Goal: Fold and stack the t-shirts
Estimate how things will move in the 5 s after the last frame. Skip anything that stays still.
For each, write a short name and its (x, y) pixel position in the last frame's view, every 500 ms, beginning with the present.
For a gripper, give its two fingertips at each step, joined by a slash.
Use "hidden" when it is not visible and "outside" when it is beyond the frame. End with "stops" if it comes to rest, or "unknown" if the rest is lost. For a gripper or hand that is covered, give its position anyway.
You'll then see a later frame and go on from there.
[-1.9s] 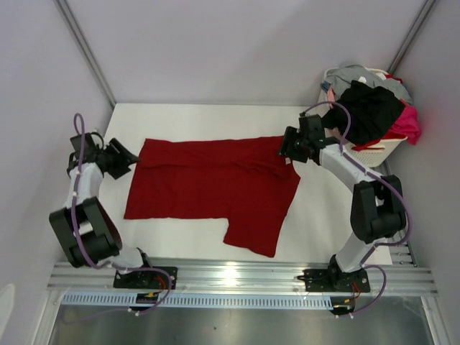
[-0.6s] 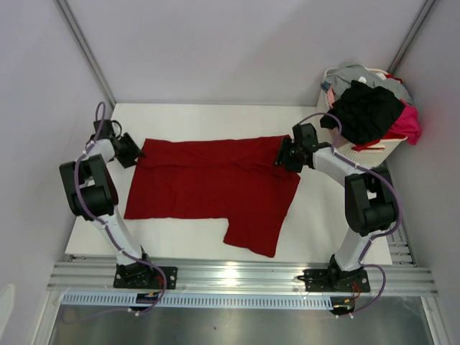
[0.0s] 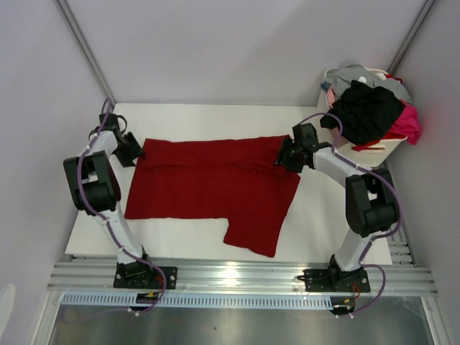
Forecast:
robot's left gripper: (137, 165)/(145, 159) (139, 164)/(143, 162) (138, 163)/(144, 159) (139, 166)/(148, 162) (145, 165)/(145, 165) (145, 165)/(145, 165) (145, 165)/(145, 165) (145, 164)/(145, 164) (146, 162)/(146, 162) (134, 140)/(134, 140) (135, 153)/(135, 153)
robot's right gripper: (274, 164)/(285, 169) (272, 164)/(284, 168) (274, 165)/(286, 169) (274, 167)/(288, 172) (276, 169)/(289, 174) (274, 174)/(287, 181) (277, 173)/(289, 180) (279, 172)/(285, 175) (282, 160)/(282, 160) (292, 150)/(292, 150) (299, 160)/(299, 160)

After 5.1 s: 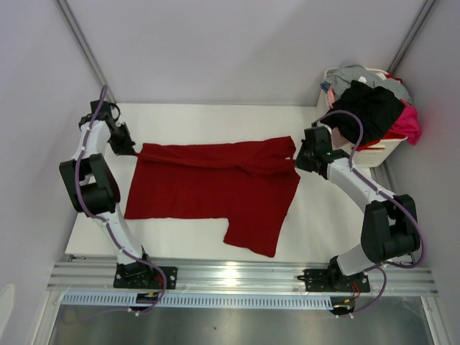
robot's left gripper: (135, 154)/(135, 154) (136, 166)/(136, 166) (125, 152)/(140, 145) (141, 145)/(152, 141) (142, 143)/(146, 141) (145, 147)/(146, 147) (122, 143)/(141, 135) (129, 213)/(146, 196) (132, 227)/(143, 214) (126, 216)/(135, 207) (130, 210)/(130, 210)
robot's right gripper: (298, 164)/(298, 164) (293, 181)/(293, 181) (284, 162)/(306, 168) (279, 147)/(297, 152) (285, 148)/(294, 150) (285, 148)/(294, 150) (285, 135)/(308, 139) (277, 217)/(299, 223) (275, 215)/(295, 224) (272, 214)/(291, 224) (267, 219)/(286, 229)

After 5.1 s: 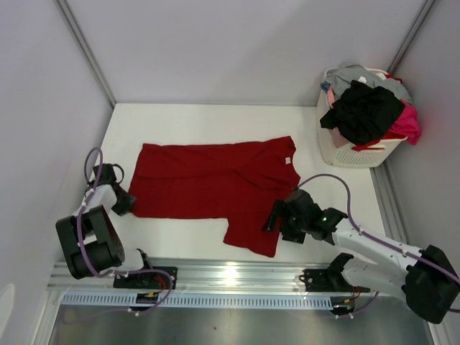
dark red t-shirt: (219, 188) (219, 188) (219, 188) (218, 185) (216, 177) (217, 173) (218, 169) (216, 165) stops
robot's left gripper: (130, 210)/(130, 210) (129, 208)/(129, 208) (129, 208)/(129, 208) (128, 205)/(128, 205) (121, 193)/(121, 193) (121, 186)/(121, 186) (122, 174)/(122, 174) (122, 159)/(122, 159) (126, 159)/(126, 159) (127, 153)/(130, 151) (115, 137)/(134, 125)
robot's right gripper: (263, 229)/(282, 237) (264, 247)/(280, 252) (273, 251)/(277, 252) (278, 238)/(278, 238) (291, 210)/(291, 210) (292, 183)/(292, 183) (284, 163)/(284, 163) (283, 139)/(283, 139) (278, 147)/(278, 147) (275, 137)/(275, 137) (257, 122)/(278, 121)

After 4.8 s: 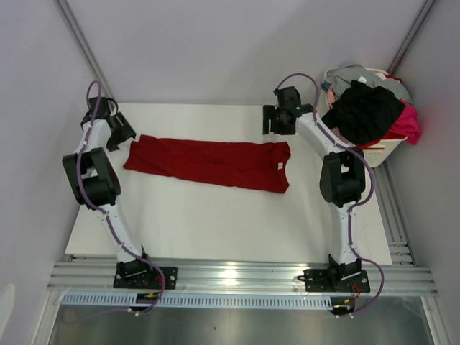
dark red t-shirt: (213, 163) (213, 163) (213, 163) (213, 160) (215, 157) (215, 152) (215, 152) (215, 152) (215, 152) (217, 152) (219, 158)
robot's left gripper: (121, 148)/(134, 139) (120, 141)/(141, 132) (144, 128)/(144, 128) (145, 151)/(145, 151) (149, 168)/(149, 168) (157, 188)/(157, 188) (162, 168)/(162, 168) (144, 162)/(164, 157) (143, 169)/(164, 164) (155, 175)/(176, 172) (162, 187)/(184, 184)
robot's right gripper: (264, 133)/(281, 133) (242, 152)/(258, 149) (253, 170)/(253, 170) (254, 170)/(254, 170) (259, 163)/(259, 163) (259, 152)/(259, 152) (258, 151)/(258, 151) (258, 151)/(258, 151) (257, 150)/(257, 150) (256, 149)/(256, 149) (260, 148)/(260, 148)

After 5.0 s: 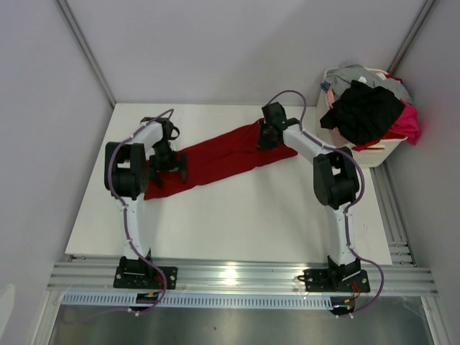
dark red t-shirt: (219, 158) (226, 170) (233, 182) (234, 190) (227, 186) stops
robot's left gripper: (162, 187)/(184, 184) (188, 206)/(211, 203) (219, 237)/(243, 235) (229, 247)/(253, 244) (233, 240)/(256, 237) (231, 212)/(255, 212) (187, 200)/(208, 194) (185, 228)/(202, 221) (182, 230)/(196, 222) (179, 238)/(195, 230) (185, 245)/(197, 242)
robot's right gripper: (260, 148)/(260, 148) (267, 154)/(267, 154) (269, 154)/(270, 154) (260, 151)/(260, 151) (236, 143)/(238, 143) (227, 120)/(245, 122) (269, 121)/(291, 124) (252, 234)/(271, 239) (233, 249)/(247, 252) (238, 258)/(239, 258) (249, 259)/(249, 259)

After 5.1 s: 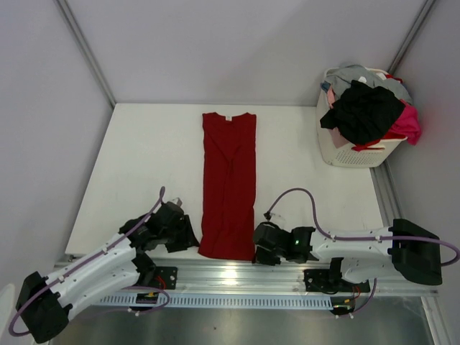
dark red t-shirt: (229, 186) (231, 188) (231, 188) (230, 188) (228, 190) (228, 178) (228, 173) (228, 169) stops
robot's left gripper: (187, 247)/(198, 244) (195, 251)/(207, 249) (202, 255)/(206, 254) (205, 256)/(205, 256) (201, 262)/(201, 262) (199, 221)/(199, 221) (212, 182)/(212, 182) (208, 172)/(208, 172) (204, 176)/(204, 176) (209, 169)/(211, 169) (191, 148)/(208, 145)
robot's right gripper: (253, 261)/(253, 261) (258, 262)/(258, 262) (258, 260)/(258, 260) (259, 260)/(259, 260) (259, 263)/(259, 263) (255, 216)/(255, 216) (261, 182)/(261, 182) (253, 173)/(253, 173) (249, 167)/(249, 167) (249, 170)/(249, 170) (242, 142)/(256, 140)

